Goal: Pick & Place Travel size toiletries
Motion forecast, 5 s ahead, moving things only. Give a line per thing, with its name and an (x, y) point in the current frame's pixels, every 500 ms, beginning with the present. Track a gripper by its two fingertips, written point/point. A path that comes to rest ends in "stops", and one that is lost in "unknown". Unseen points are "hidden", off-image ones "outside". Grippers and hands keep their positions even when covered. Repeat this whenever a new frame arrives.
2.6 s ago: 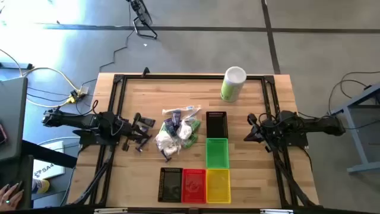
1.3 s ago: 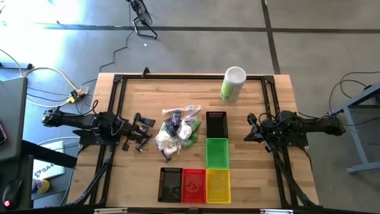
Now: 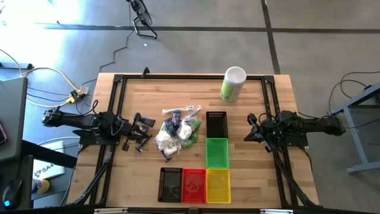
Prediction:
robot's left gripper: (149, 138)/(149, 139) (149, 138)/(149, 139) (149, 138)/(149, 139) (149, 138)/(149, 139) (149, 138)/(149, 138) (149, 138)/(149, 138) (149, 138)/(149, 138) (152, 127)/(152, 128) stops
robot's right gripper: (244, 140)/(244, 140) (244, 140)/(244, 140) (244, 140)/(244, 140) (244, 140)/(244, 140) (244, 140)/(244, 140) (244, 139)/(244, 139) (243, 138)/(243, 138) (239, 124)/(239, 124) stops

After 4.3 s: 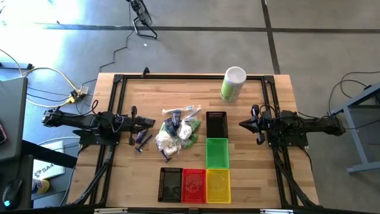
robot's left gripper: (152, 126)/(152, 126) (151, 124)/(151, 125) (151, 124)/(151, 124) (151, 124)/(151, 124) (152, 124)/(152, 125) (157, 124)/(157, 125) (159, 125)/(159, 126) (158, 131)/(158, 132) (156, 142)/(156, 143) (157, 145)/(157, 145) (149, 148)/(149, 148)

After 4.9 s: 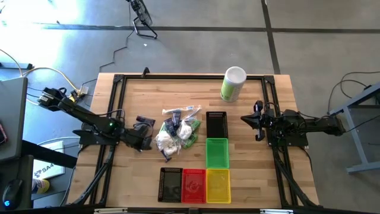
white plastic-wrapped packet: (163, 140) (163, 140) (163, 140) (163, 140) (163, 140) (163, 140) (164, 140) (165, 142) (166, 143) (168, 143) (171, 143)
robot's left gripper: (150, 149)/(151, 149) (149, 147)/(149, 148) (147, 147)/(150, 148) (148, 144)/(153, 146) (149, 140)/(155, 141) (150, 137)/(155, 139) (154, 140)/(159, 141) (155, 140)/(158, 141) (158, 140)/(158, 140) (163, 142)/(163, 142) (168, 140)/(168, 140)

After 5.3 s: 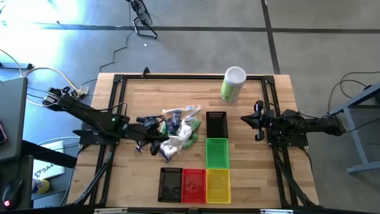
white plastic-wrapped packet: (172, 142) (171, 158) (169, 174) (169, 187) (170, 185) (172, 185) (172, 185) (172, 184) (171, 179) (171, 176) (170, 176)
robot's left gripper: (170, 138)/(170, 138) (171, 150)/(171, 150) (167, 171)/(167, 171) (166, 185)/(166, 185) (168, 183)/(168, 184) (167, 182)/(166, 187) (165, 188)/(164, 193) (163, 194)/(163, 197) (166, 179)/(166, 180) (174, 184)/(174, 184) (178, 168)/(178, 168)

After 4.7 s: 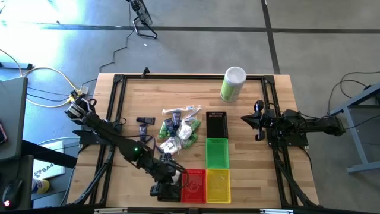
robot's left gripper: (173, 181)/(173, 181) (182, 154)/(182, 154) (186, 156)/(186, 156) (188, 143)/(188, 143) (185, 135)/(185, 135) (198, 150)/(198, 150) (191, 142)/(191, 142) (182, 138)/(182, 138) (168, 130)/(168, 130) (153, 119)/(153, 119) (143, 122)/(143, 122)

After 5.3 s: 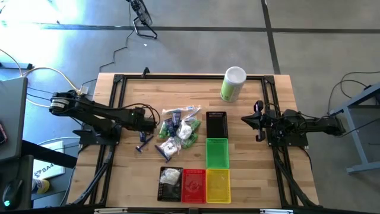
dark blue tube: (143, 133) (143, 129) (143, 126) stops
robot's left gripper: (138, 123)/(138, 123) (143, 122)/(143, 122) (152, 113)/(152, 113) (161, 110)/(161, 110) (160, 106)/(160, 106) (153, 98)/(156, 103) (149, 89)/(155, 97) (147, 94)/(152, 101) (146, 93)/(152, 101) (144, 94)/(150, 102) (145, 97)/(150, 105)

